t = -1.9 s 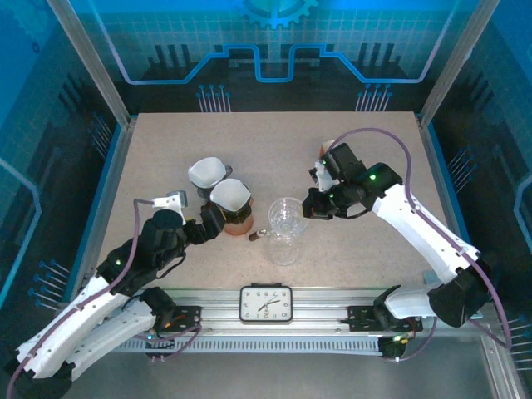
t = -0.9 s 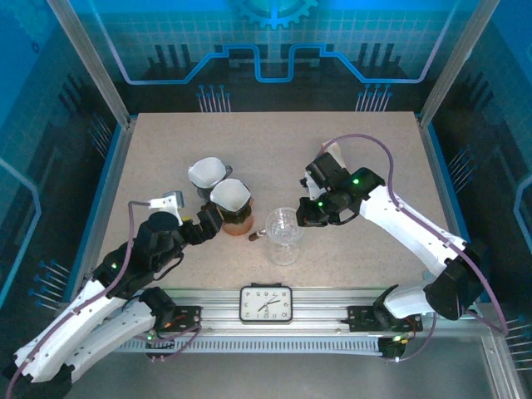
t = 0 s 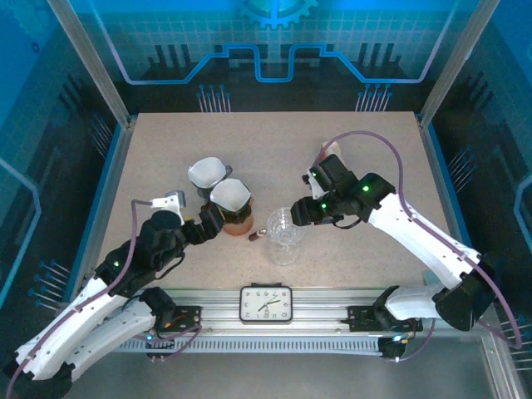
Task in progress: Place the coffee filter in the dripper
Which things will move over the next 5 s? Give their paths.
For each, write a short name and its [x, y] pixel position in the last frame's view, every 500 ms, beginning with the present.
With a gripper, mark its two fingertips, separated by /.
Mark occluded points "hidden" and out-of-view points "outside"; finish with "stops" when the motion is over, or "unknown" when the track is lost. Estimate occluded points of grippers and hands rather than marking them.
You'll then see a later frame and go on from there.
white paper coffee filter: hidden hidden hidden hidden hidden hidden hidden [334, 159] [330, 182] [320, 201] [311, 213]
robot's right gripper: [296, 218]/[312, 216] [291, 220]/[307, 218] [311, 190]/[329, 189] [321, 168]/[334, 167] [323, 160]/[332, 159] [327, 158]/[332, 157] [329, 158]/[330, 158] [337, 161]/[338, 161] [338, 180]/[338, 180] [332, 197]/[333, 197] [318, 209]/[318, 209]

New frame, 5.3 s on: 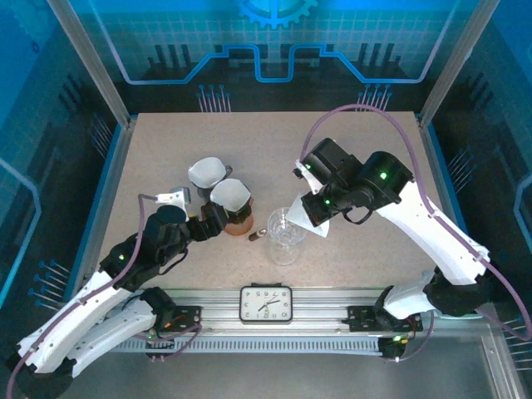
white paper coffee filter: [308, 215] [307, 220] [301, 222] [295, 225] [288, 226] stops
robot's left gripper: [196, 216]/[223, 210] [197, 215]/[224, 209] [198, 215]/[225, 210] [199, 215]/[226, 211] [202, 217]/[229, 213] [218, 216]/[241, 215] [255, 217]/[268, 219] [263, 226]/[269, 227] stops
robot's right gripper: [310, 210]/[311, 209] [293, 215]/[293, 214] [283, 220]/[284, 220] [282, 229]/[282, 228] [280, 231]/[282, 229] [274, 229]/[287, 219] [298, 219]/[314, 210] [307, 216]/[318, 212] [302, 218]/[308, 215] [300, 220]/[314, 214] [305, 223]/[318, 218]

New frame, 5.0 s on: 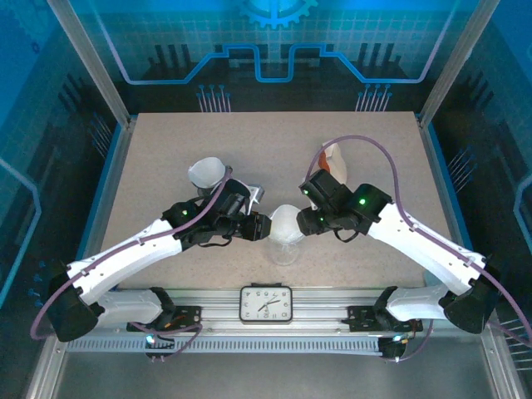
robot's right gripper: [305, 223]/[318, 218] [303, 223]/[316, 219] [302, 223]/[316, 218] [301, 224]/[315, 219] [289, 220]/[308, 212] [287, 224]/[307, 215] [289, 231]/[309, 222] stops

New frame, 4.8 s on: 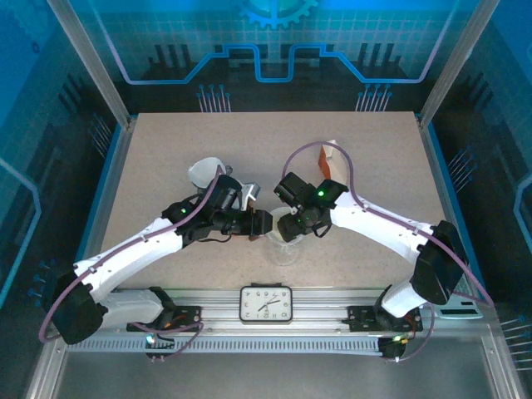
robot's left gripper: [262, 225]/[273, 225] [265, 225]/[270, 225] [264, 224]/[271, 224] [264, 224]/[271, 224] [264, 224]/[271, 224] [264, 224]/[271, 224] [263, 224]/[272, 224] [259, 222]/[272, 222] [219, 203]/[242, 200] [174, 210]/[181, 201] [189, 208]/[190, 208]
robot's right gripper: [288, 232]/[308, 223] [288, 232]/[308, 223] [288, 229]/[308, 220] [288, 227]/[308, 218] [300, 224]/[318, 216] [299, 226]/[316, 220] [295, 224]/[316, 216] [297, 216]/[320, 208] [310, 219]/[332, 211] stops

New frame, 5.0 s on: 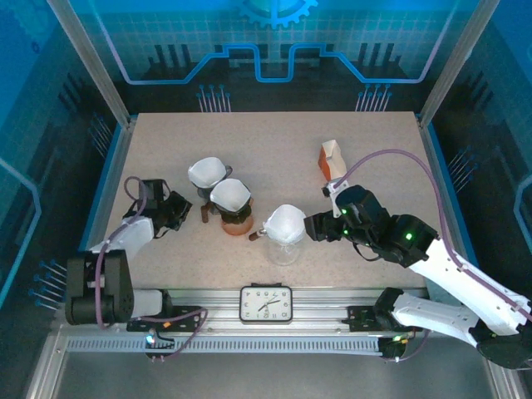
gray pour-over brewer with filter: [211, 181] [215, 179] [219, 177] [224, 175] [237, 170] [249, 170] stops
amber pour-over brewer with filter: [233, 207] [233, 207] [233, 207] [233, 207] [233, 207] [233, 207] [233, 207] [233, 207] [233, 207] [236, 207] [245, 209]
robot's left gripper: [190, 208]/[190, 208] [197, 205]/[197, 204] [203, 203]/[203, 203] [212, 191]/[212, 191] [226, 179]/[226, 179] [243, 169]/[243, 169] [237, 172]/[237, 172] [214, 183]/[215, 183] [211, 213]/[211, 213] [223, 211]/[223, 210] [232, 214]/[232, 213]

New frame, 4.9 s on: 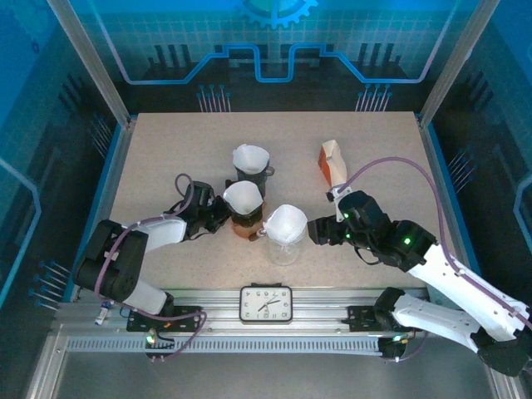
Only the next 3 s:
robot's left gripper: [231, 213]/[232, 213] [213, 208]/[219, 202] [181, 188]/[205, 171] [163, 179]/[192, 170] [161, 194]/[189, 189] [165, 189]/[193, 185] [165, 189]/[193, 185]
robot's right gripper: [312, 224]/[335, 217] [315, 221]/[339, 215] [331, 207]/[363, 207] [334, 201]/[366, 202] [336, 203]/[368, 203] [346, 191]/[378, 192] [352, 192]/[381, 191]

